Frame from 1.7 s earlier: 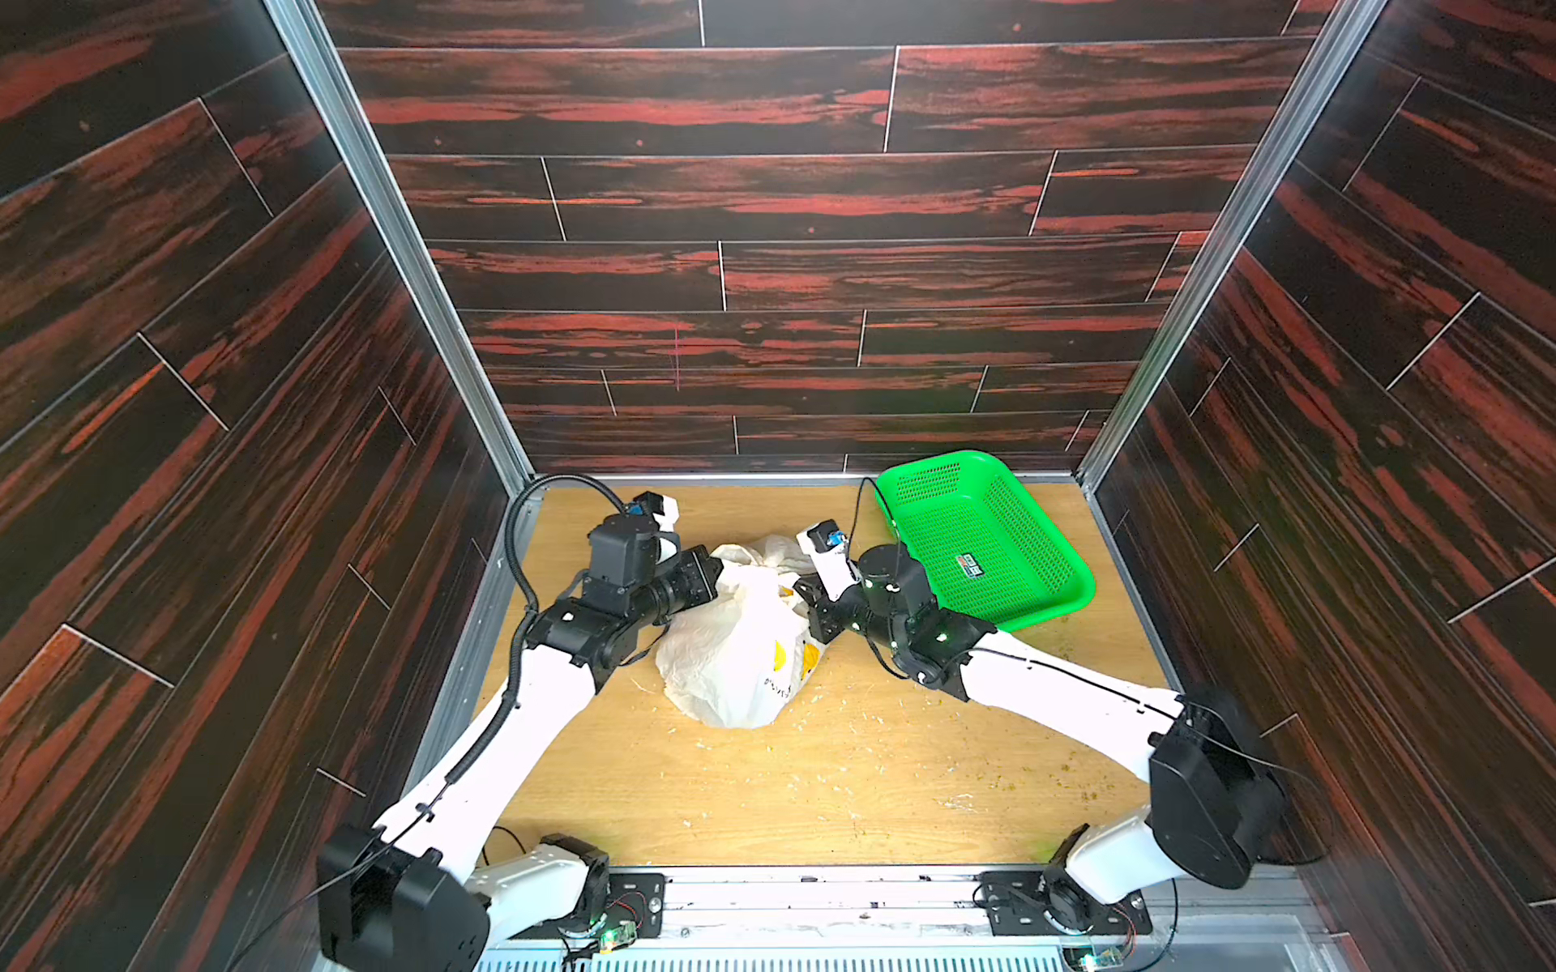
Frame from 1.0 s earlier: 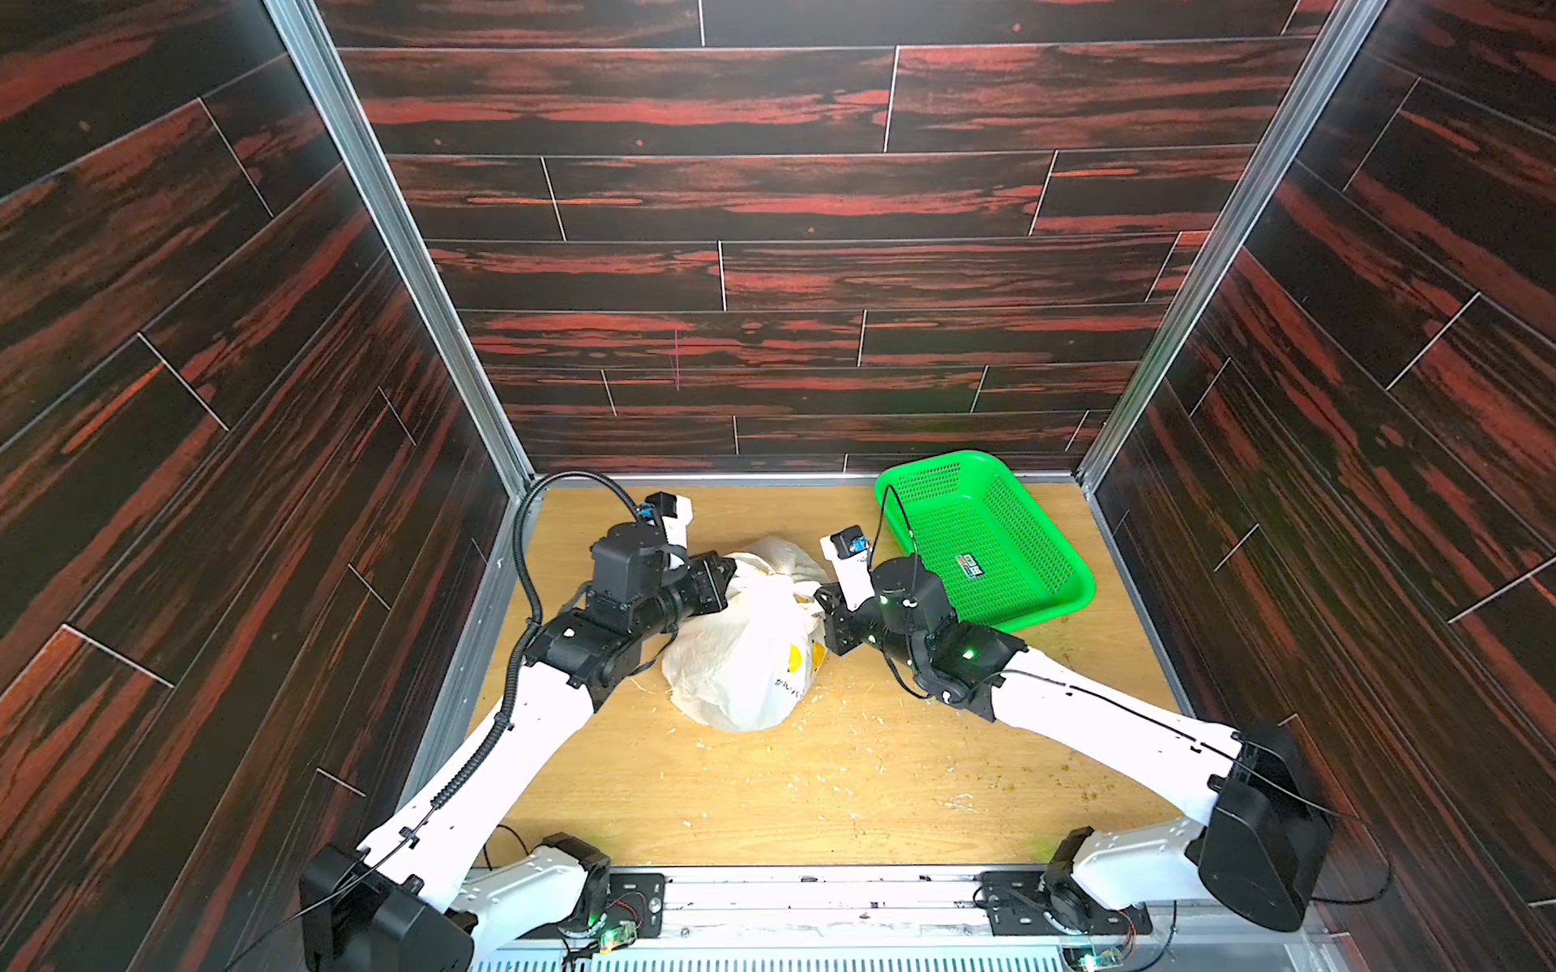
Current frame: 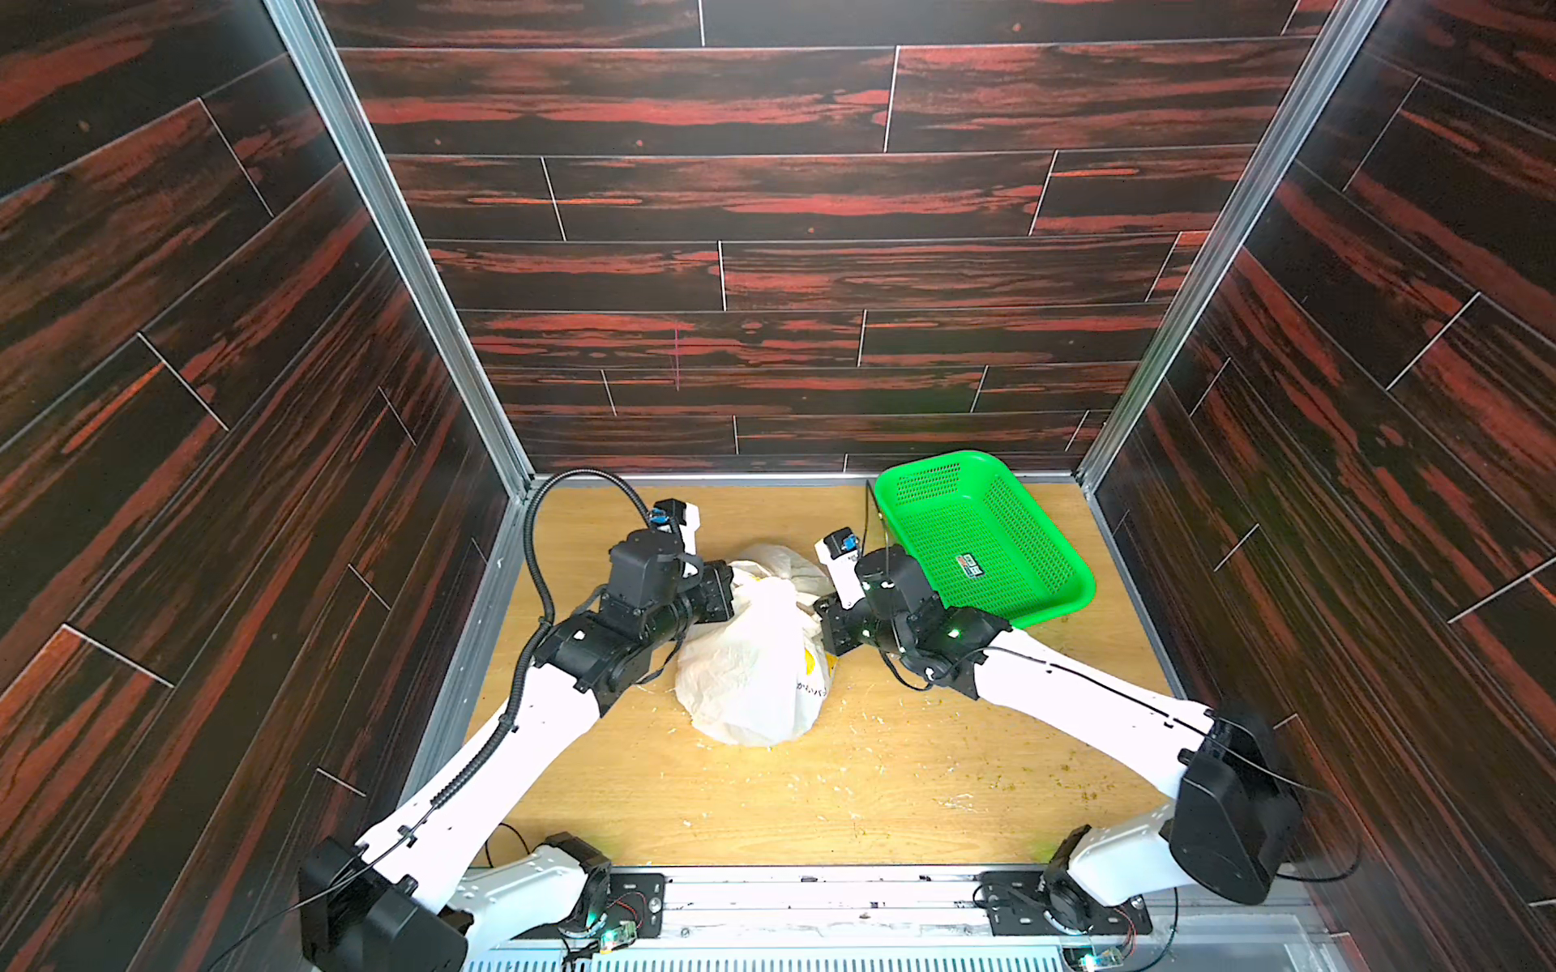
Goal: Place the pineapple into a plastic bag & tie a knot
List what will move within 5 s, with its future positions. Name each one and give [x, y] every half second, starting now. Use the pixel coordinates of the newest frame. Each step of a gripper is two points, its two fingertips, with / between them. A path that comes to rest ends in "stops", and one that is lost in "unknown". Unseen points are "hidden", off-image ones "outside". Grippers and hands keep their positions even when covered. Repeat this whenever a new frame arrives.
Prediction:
robot's left gripper: [728, 571]/[729, 571] [703, 549]/[704, 549] [715, 571]/[722, 569] [738, 568]/[760, 557] [751, 566]/[768, 556] [759, 588]/[774, 581] [769, 612]/[780, 606] [776, 601]/[786, 596] [771, 575]/[784, 570] [730, 562]/[749, 555] [716, 560]/[735, 553]
robot's right gripper: [817, 605]/[818, 605] [850, 579]/[850, 579] [851, 597]/[851, 597] [828, 622]/[829, 622] [811, 628]/[811, 628] [809, 637]/[809, 637] [808, 645]/[808, 645] [812, 643]/[827, 631] [835, 598]/[874, 584] [793, 543]/[839, 562] [787, 605]/[831, 625]

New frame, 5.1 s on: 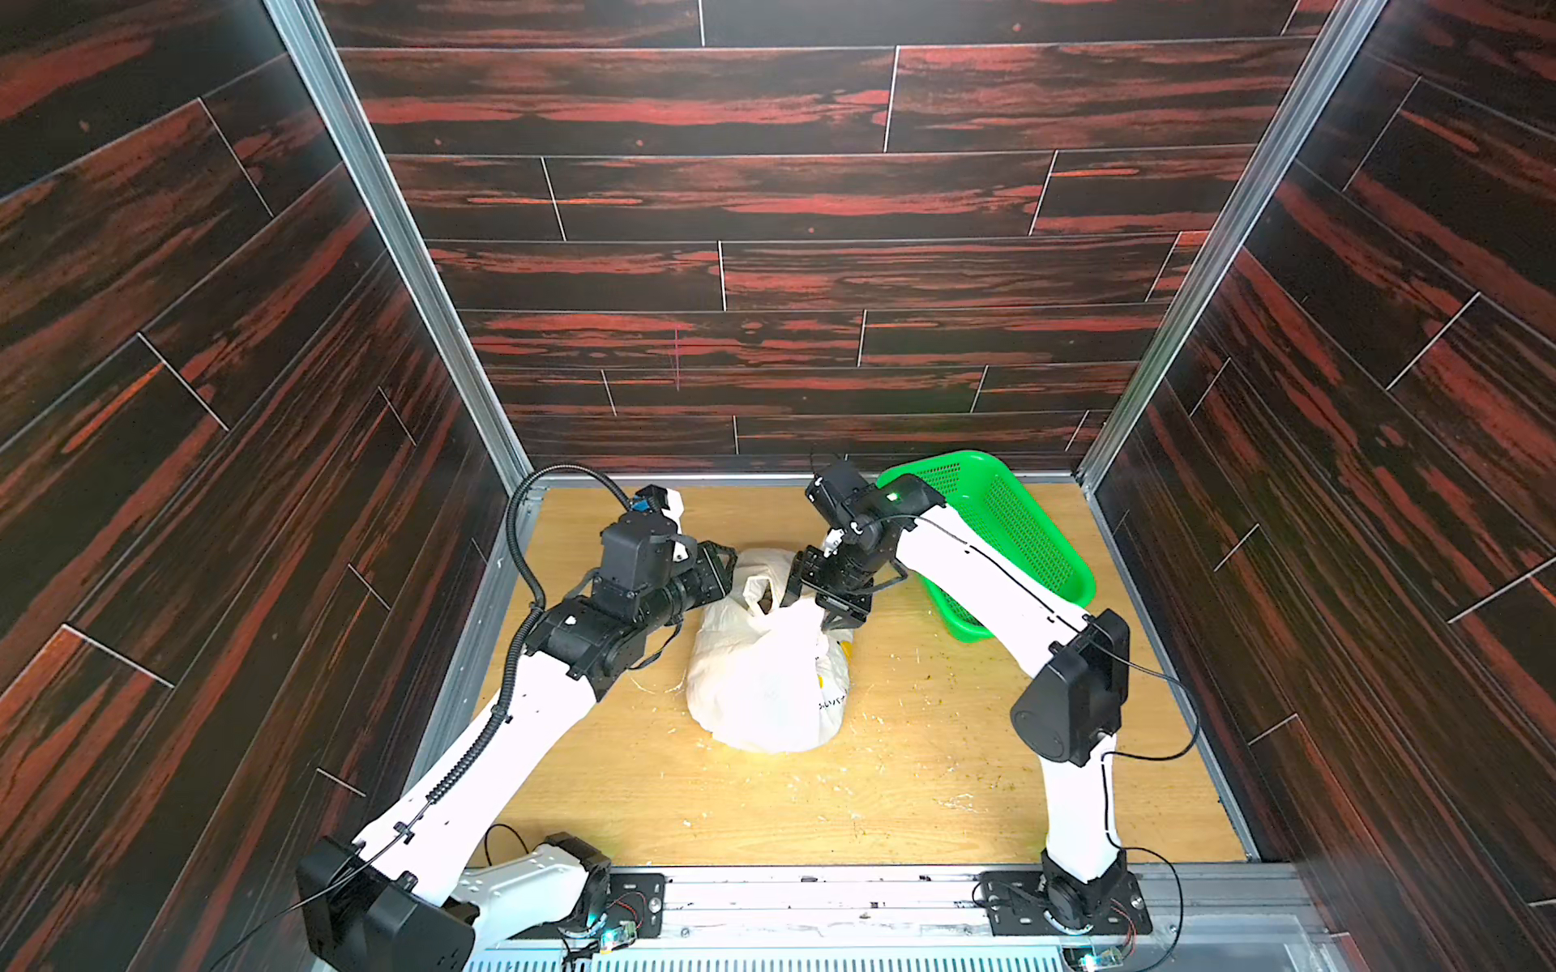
robot's left gripper: [715, 562]/[735, 555] [717, 565]/[736, 558] [734, 563]/[751, 557] [777, 576]/[779, 575] [764, 618]/[765, 618] [754, 618]/[755, 618] [737, 574]/[753, 569] [756, 588]/[763, 586] [762, 575]/[769, 573] [763, 599]/[764, 599] [764, 609]/[764, 609]
robot's right gripper: [783, 608]/[822, 627] [779, 586]/[814, 605] [787, 608]/[796, 613] [785, 599]/[786, 599] [780, 593]/[780, 594] [774, 590]/[775, 590] [782, 586]/[793, 592] [809, 566]/[827, 569] [801, 597]/[813, 598] [802, 602]/[807, 602] [792, 569]/[816, 566]

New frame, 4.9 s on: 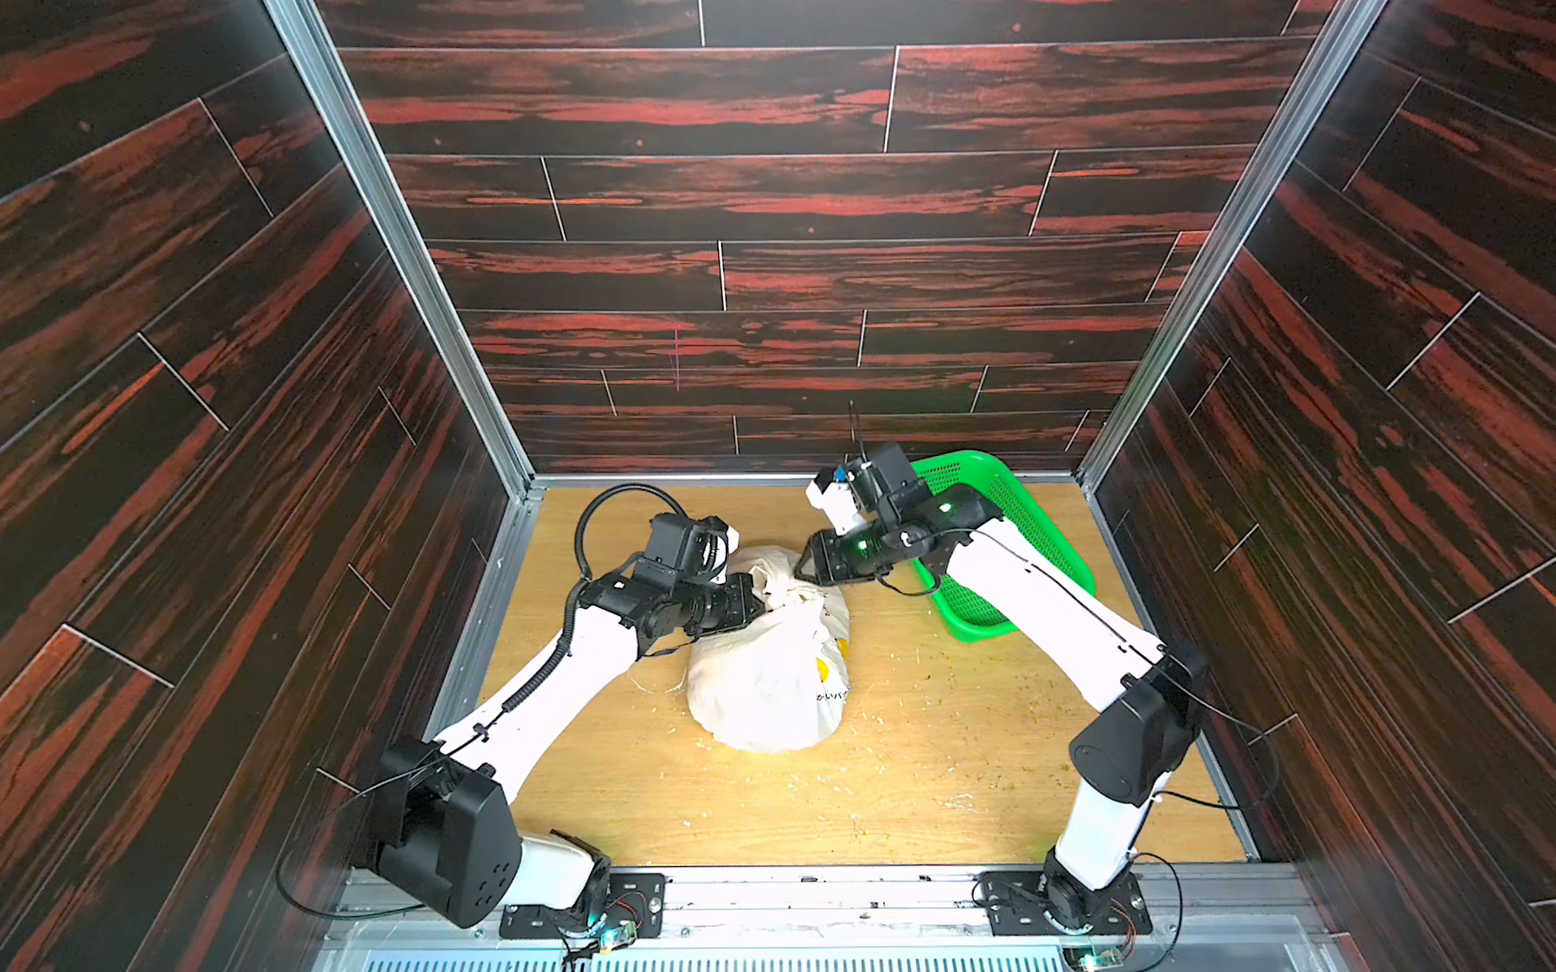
robot's right gripper: [795, 575]/[817, 573] [772, 596]/[806, 585] [782, 601]/[791, 598] [786, 601]/[787, 601] [778, 600]/[778, 600] [787, 598]/[787, 598] [787, 606]/[787, 606] stops

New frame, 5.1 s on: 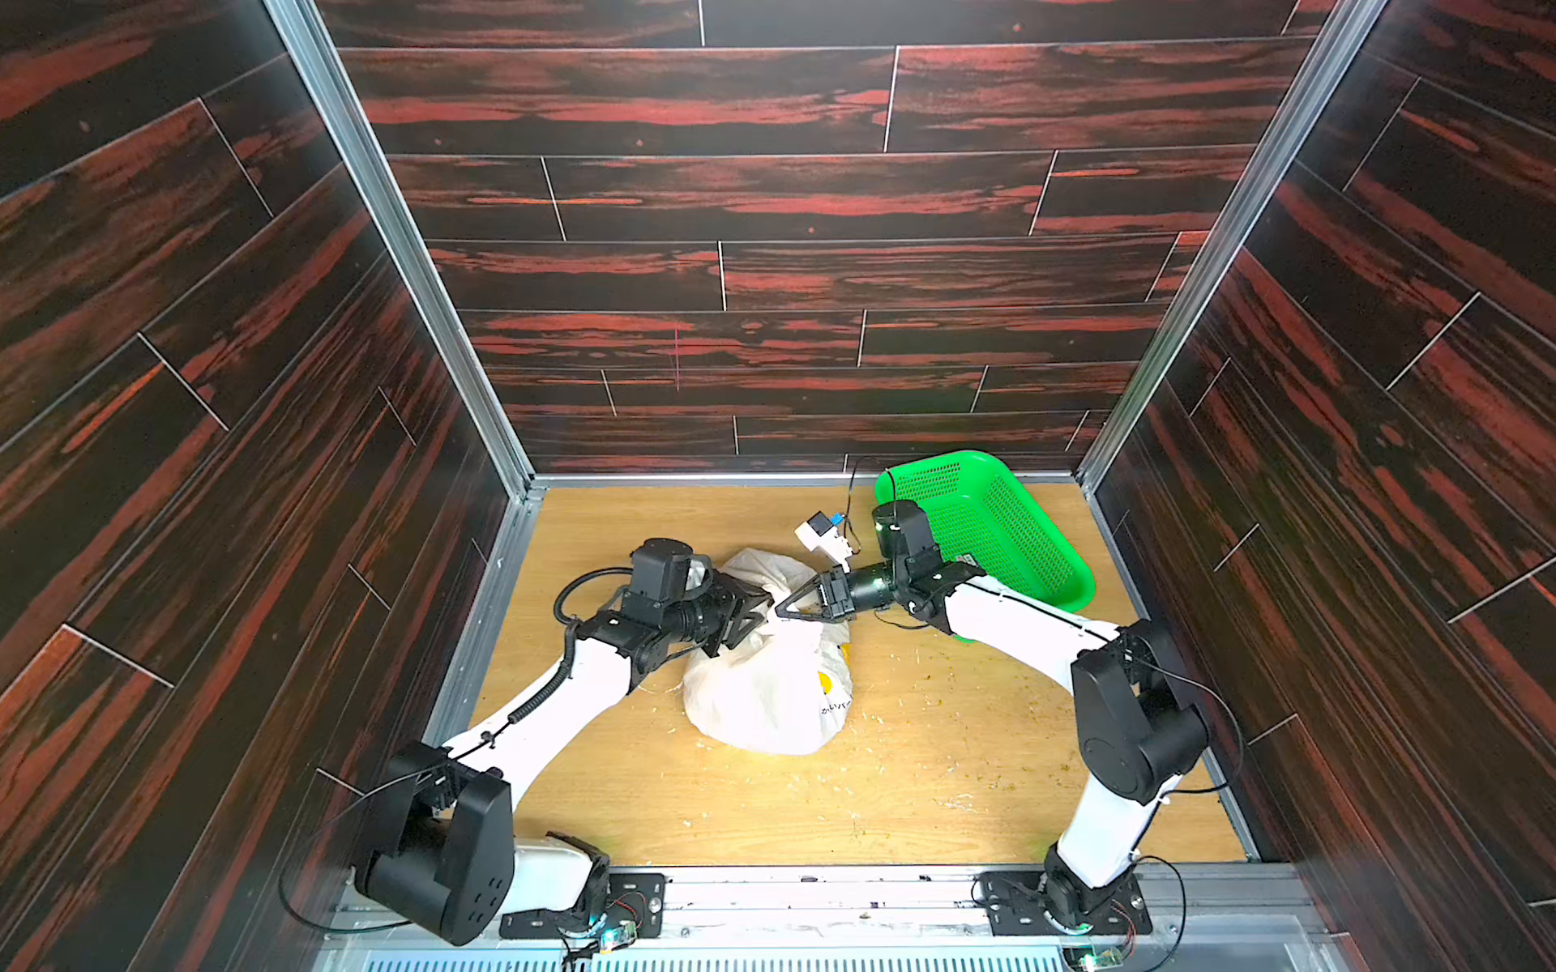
robot's left gripper: [761, 615]/[769, 594] [765, 610]/[769, 595] [768, 603]/[768, 602] [764, 605]/[764, 604] [763, 610]/[764, 609] [763, 611]/[763, 610] [758, 611]/[758, 610] [744, 580]/[745, 580] [722, 578]/[723, 577] [699, 573]/[700, 572] [704, 576]/[705, 575]
robot's right gripper: [777, 612]/[777, 612] [773, 608]/[773, 608] [773, 607]/[777, 609] [815, 582]/[835, 577] [817, 660]/[835, 643] [799, 638]/[814, 621] [804, 628]/[804, 628] [822, 620]/[823, 619] [825, 619]/[825, 619] [847, 627]/[847, 627] [868, 633]/[869, 633]

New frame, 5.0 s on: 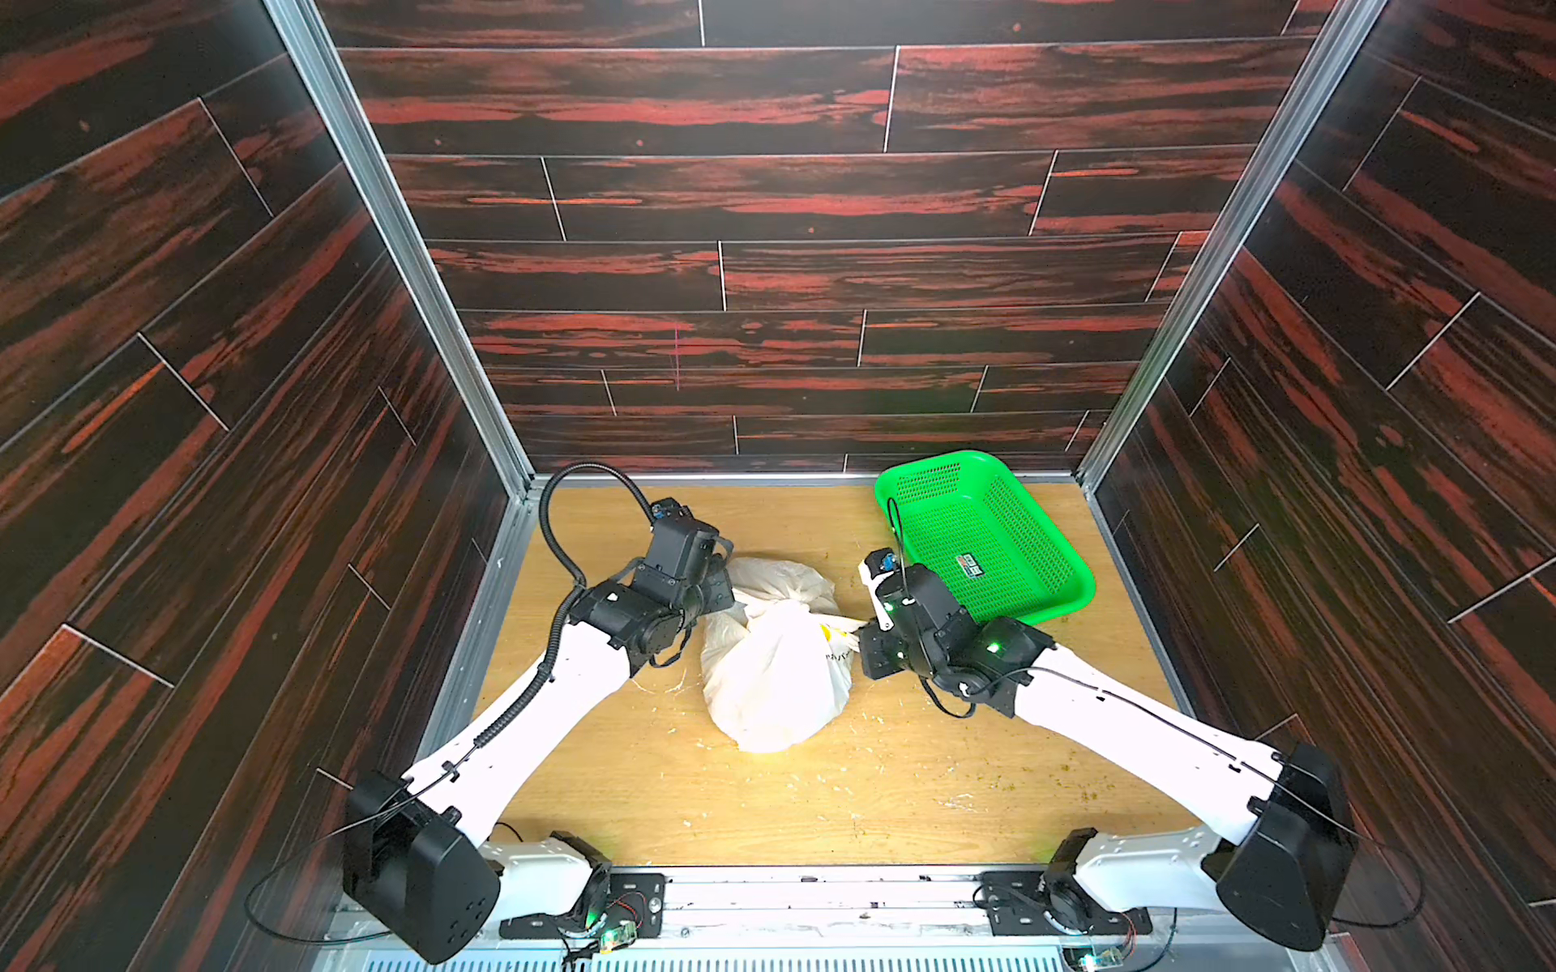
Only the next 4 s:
white plastic bag: [776, 651] [814, 644] [800, 654] [800, 661] stops
robot's left gripper: [704, 576]/[705, 575] [701, 547]/[702, 546] [703, 599]/[704, 599] [693, 611]/[694, 610] [691, 627]/[692, 626] [660, 601]/[695, 583] [537, 632]/[594, 603] [544, 635]/[603, 614] [551, 625]/[608, 606]
robot's right gripper: [868, 633]/[869, 633] [874, 558]/[874, 557] [890, 593]/[891, 592] [902, 607]/[902, 606] [904, 620]/[905, 620] [896, 585]/[927, 576] [1022, 601]/[1066, 608] stops

